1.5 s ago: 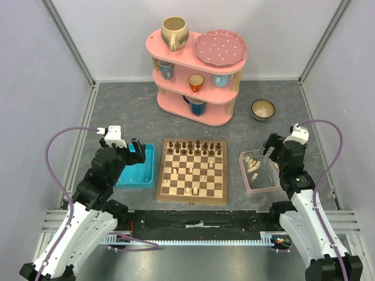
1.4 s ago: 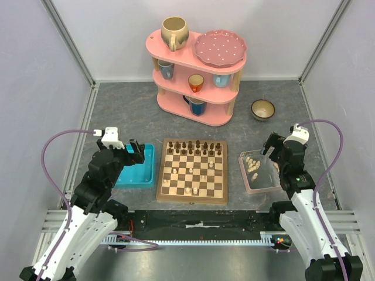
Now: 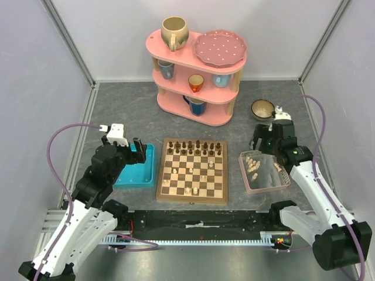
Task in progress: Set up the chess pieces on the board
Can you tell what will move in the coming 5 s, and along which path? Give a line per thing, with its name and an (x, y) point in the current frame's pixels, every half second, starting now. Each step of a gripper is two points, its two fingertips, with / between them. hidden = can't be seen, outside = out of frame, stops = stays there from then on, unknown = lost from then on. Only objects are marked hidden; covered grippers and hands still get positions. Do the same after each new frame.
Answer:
robot's right gripper: (250, 143)/(267, 146) (214, 152)/(227, 150) (207, 158)/(214, 156) (208, 160)/(215, 159) (209, 161)/(213, 160) (209, 163)/(214, 162) (210, 162)/(212, 162) (212, 167)/(214, 167) (216, 183)/(217, 182) (216, 189)/(217, 188) (217, 191)/(218, 190)

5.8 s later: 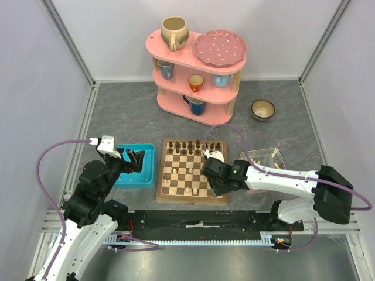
white chess pawn: (203, 177) hidden hidden hidden hidden hidden hidden hidden hidden (218, 186) (218, 186)
robot's right gripper: (214, 192)/(221, 190) (205, 184)/(213, 180) (203, 175)/(211, 172) (201, 175)/(206, 173) (202, 176)/(203, 175) (207, 175)/(207, 175) (218, 182)/(219, 182) (218, 182)/(218, 182) (216, 185)/(219, 183) (210, 179)/(217, 176) (233, 157)/(241, 157)

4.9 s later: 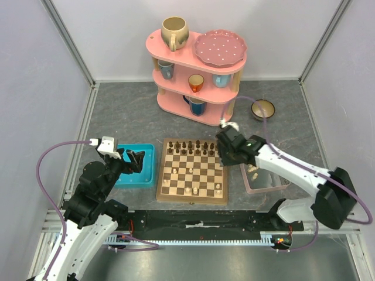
white chess knight: hidden (257, 164) (257, 165) (257, 165) (257, 166) (258, 166) (256, 162) (248, 157) hidden hidden hidden
white chess knight: (252, 169) (252, 169) (252, 169) (252, 169) (252, 169) (253, 169) (257, 167) (261, 164) hidden hidden (261, 164)
robot's right gripper: (222, 162)/(230, 161) (258, 160)/(266, 162) (256, 162)/(263, 164) (256, 162)/(261, 164) (255, 162)/(260, 164) (256, 164)/(258, 165) (261, 154)/(263, 154) (237, 155)/(240, 155) (213, 180)/(216, 179) (207, 185)/(209, 184) (208, 189)/(211, 188)

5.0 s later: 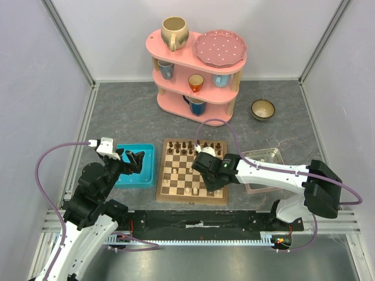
robot's right gripper: (209, 189)/(211, 188) (209, 190)/(211, 189) (208, 191)/(211, 190) (206, 190)/(213, 187) (238, 157)/(246, 158) (260, 162)/(265, 163) (259, 160)/(264, 161) (262, 158)/(268, 160) (260, 161)/(266, 163) (262, 162)/(263, 162) (270, 159)/(271, 159)

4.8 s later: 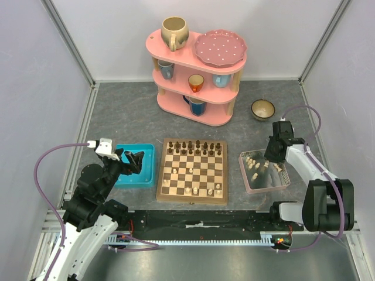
white chess knight: (266, 164) (267, 154) (253, 135) (249, 132) (247, 133) (247, 132) (246, 132) (234, 132) (222, 137) (228, 143) (231, 146)
robot's left gripper: (124, 148)/(142, 151) (125, 148)/(143, 151) (146, 132)/(160, 137) (207, 141)/(221, 155) (230, 119)/(246, 136) (239, 122)/(251, 135) (248, 130)/(250, 133) (235, 132)/(236, 134) (219, 135)/(221, 138) (230, 142)/(231, 145) (231, 145)/(232, 148)
robot's right gripper: (268, 160)/(268, 160) (271, 148)/(271, 148) (253, 126)/(254, 126) (249, 122)/(250, 122) (248, 126)/(248, 125) (248, 126)/(248, 126) (249, 126)/(249, 126) (252, 114)/(259, 111) (240, 130)/(246, 130) (230, 142)/(235, 140) (230, 141)/(233, 140)

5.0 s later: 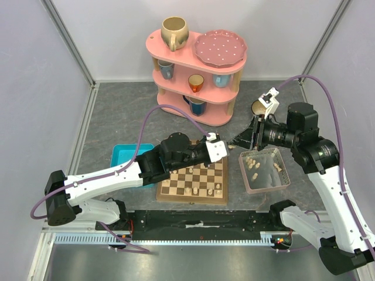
white chess knight: (231, 146) (230, 145) (231, 142) (232, 139) hidden hidden hidden hidden hidden hidden (173, 190)
robot's left gripper: (231, 145)/(232, 148) (230, 143)/(231, 146) (226, 134)/(232, 151) (158, 111)/(176, 121) (117, 140)/(135, 138) (114, 147)/(132, 144) stops
robot's right gripper: (229, 141)/(233, 140) (229, 142)/(232, 141) (231, 141)/(231, 141) (235, 137)/(235, 137) (187, 170)/(187, 170) (173, 186)/(173, 186) (171, 188)/(171, 188) (173, 188)/(173, 188) (171, 189)/(174, 187) (169, 184)/(176, 178) (226, 139)/(237, 138)

